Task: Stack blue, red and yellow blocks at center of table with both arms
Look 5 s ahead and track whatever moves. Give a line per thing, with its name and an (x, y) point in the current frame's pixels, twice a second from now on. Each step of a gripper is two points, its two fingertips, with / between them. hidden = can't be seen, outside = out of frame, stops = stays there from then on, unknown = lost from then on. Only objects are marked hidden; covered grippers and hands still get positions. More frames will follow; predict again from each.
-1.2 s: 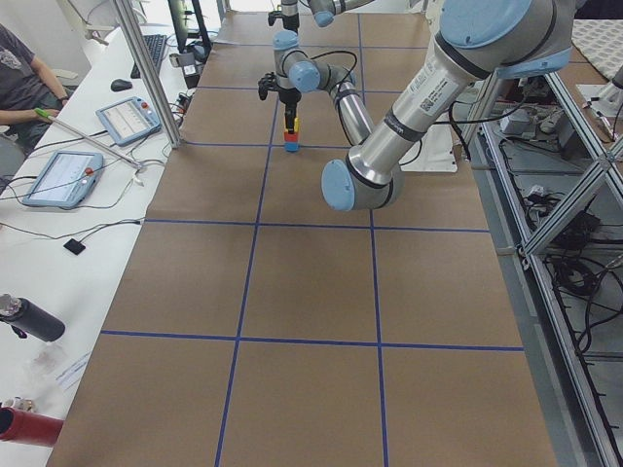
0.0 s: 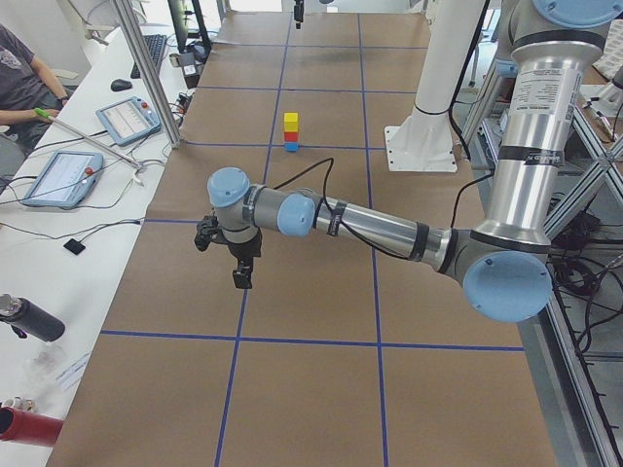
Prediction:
robot's left gripper: (248, 282)/(257, 254) (256, 312)/(262, 281) (261, 317)/(267, 285) (262, 317)/(267, 285) (262, 317)/(266, 285) (263, 319)/(267, 287) (263, 318)/(266, 286) (264, 321)/(268, 288) (273, 325)/(276, 292) stops
robot's right gripper: (298, 33)/(301, 27) (298, 29)/(301, 23) (296, 26)/(299, 20) (297, 21)/(298, 13) stops

